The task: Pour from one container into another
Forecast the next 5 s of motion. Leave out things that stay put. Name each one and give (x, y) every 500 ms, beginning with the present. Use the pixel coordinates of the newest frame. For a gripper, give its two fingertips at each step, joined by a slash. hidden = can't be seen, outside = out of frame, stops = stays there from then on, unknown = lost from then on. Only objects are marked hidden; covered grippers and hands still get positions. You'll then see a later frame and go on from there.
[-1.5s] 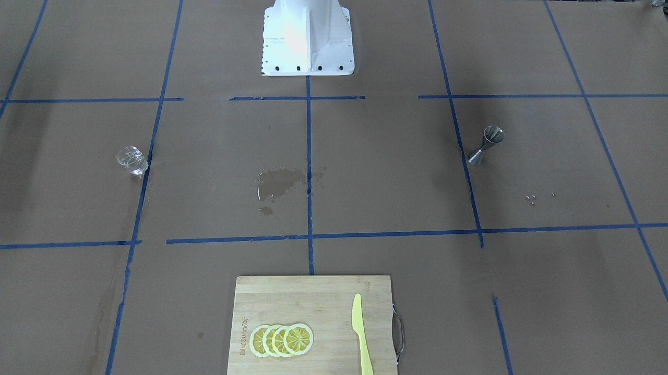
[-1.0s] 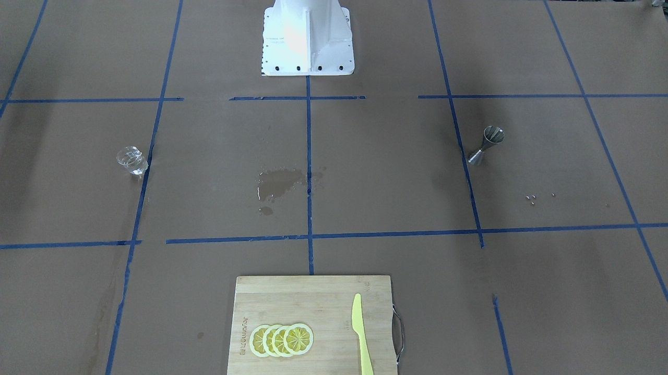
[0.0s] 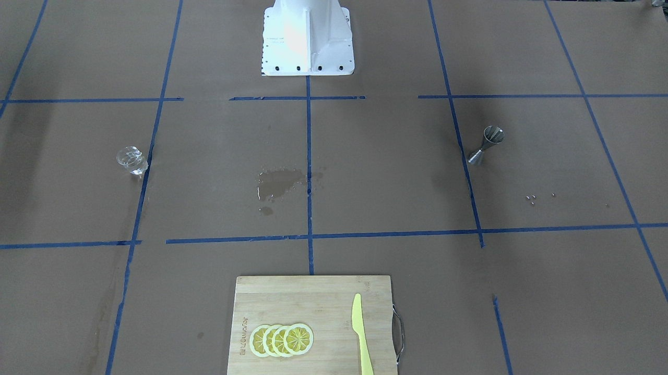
robot's left gripper: outside outside outside/(654, 134) (605, 153)/(567, 136) (555, 154)/(518, 142) (524, 142)/(489, 134) (518, 136)/(482, 131) (509, 144)/(474, 139) (505, 149)/(473, 145) (496, 154)/(469, 151) (486, 156)/(478, 155)

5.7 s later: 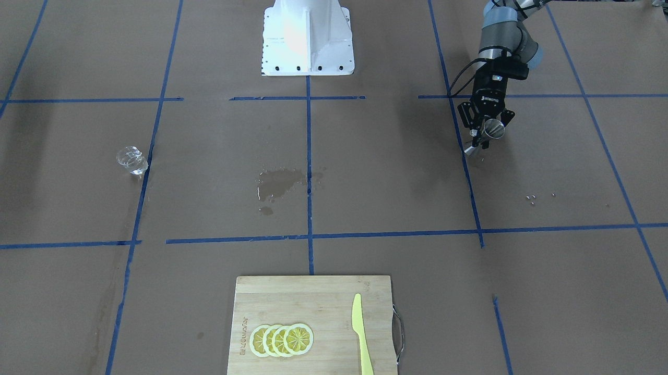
steel jigger: (486, 138) (471, 127) (454, 116) (418, 114) (382, 111) (341, 118) (327, 123) stops
robot's left gripper: (484, 149)/(476, 148) (461, 140)/(453, 137) (451, 130)/(445, 125) (434, 121)/(429, 115) (379, 120)/(377, 114) (334, 131)/(333, 124) (319, 136)/(317, 128) stops
robot's right gripper: outside outside outside outside outside outside (35, 132)/outside (95, 135)/(54, 140) (111, 131)/(69, 139) (129, 136)/(87, 143) (133, 146)/(93, 152)

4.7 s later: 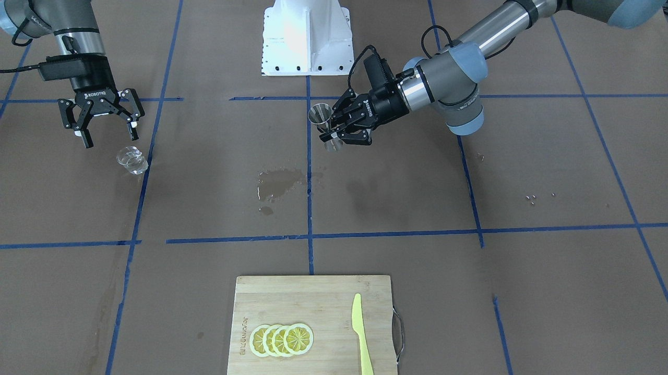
clear glass cup: (133, 160) (133, 160) (133, 160) (133, 160) (133, 160) (133, 160) (133, 160) (131, 159) (126, 157) (134, 160) (147, 165)
robot's right gripper: (133, 141)/(92, 148) (135, 145)/(95, 151) (144, 154)/(104, 159) (151, 162)/(112, 165) (152, 165)/(114, 168) (146, 171)/(122, 172) (145, 171)/(124, 173) (153, 167)/(132, 169) (143, 166)/(120, 169) (138, 171)/(114, 175) (156, 176)/(132, 181)

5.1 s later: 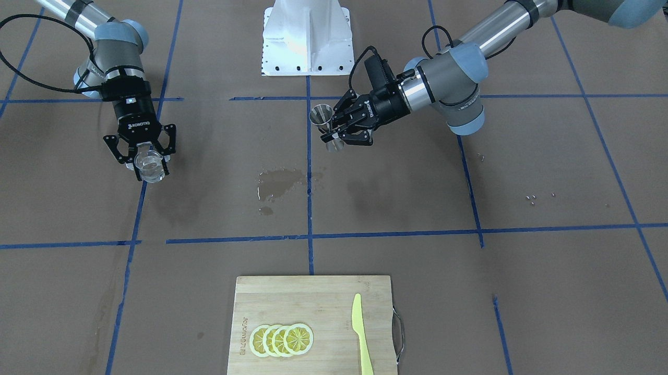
clear glass cup: (150, 166) (191, 144) (233, 123) (262, 112) (275, 113) (279, 116) (285, 115) (291, 113) stops
robot's right gripper: (164, 176)/(140, 181) (205, 160)/(181, 165) (246, 135)/(222, 138) (279, 121)/(256, 124) (285, 125)/(263, 127) (289, 133)/(267, 133) (291, 134)/(270, 134) (301, 130)/(280, 129) (300, 128)/(281, 126) (301, 127)/(284, 123) (300, 126)/(285, 122)

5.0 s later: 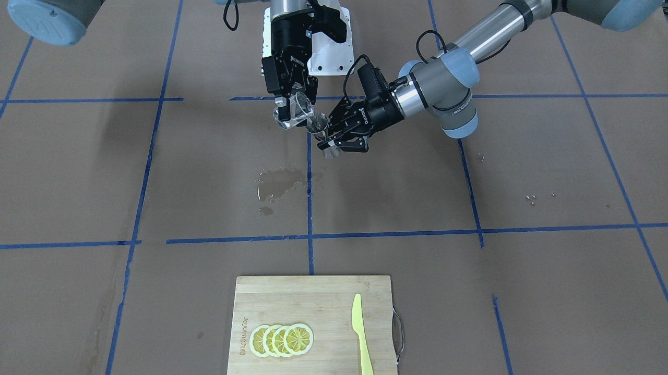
steel jigger: (324, 134) (324, 134) (324, 134) (324, 134) (324, 134) (324, 134) (324, 134) (324, 134) (324, 135) (328, 135) (341, 131)
clear glass cup: (294, 111) (293, 112) (292, 112) (293, 113) (293, 113) (294, 112) (294, 112) (295, 112) (293, 113) (281, 120) (253, 131)
robot's right gripper: (300, 126)/(285, 122) (299, 127)/(285, 122) (297, 127)/(285, 121) (296, 127)/(285, 121) (297, 127)/(286, 120) (297, 128)/(288, 121) (298, 128)/(289, 120) (303, 125)/(292, 118) (301, 127)/(283, 125) (288, 138)/(266, 140) (261, 149)/(236, 153)

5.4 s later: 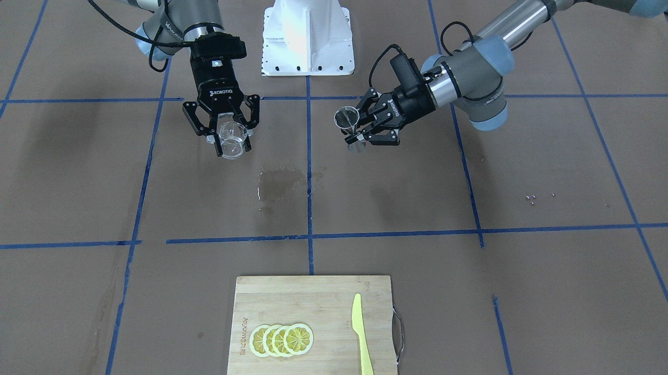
steel jigger: (351, 128) (412, 128) (473, 128) (498, 128) (513, 127) (513, 129) (510, 132) (507, 134) (503, 136) (499, 138) (497, 140)
robot's left gripper: (346, 141)/(343, 134) (398, 142)/(394, 135) (462, 141)/(456, 135) (520, 146)/(512, 140) (514, 142)/(506, 137) (499, 137)/(491, 134) (505, 139)/(497, 137) (504, 146)/(496, 144) (502, 150)/(494, 149) (498, 152)/(490, 151) (494, 153)/(486, 151)

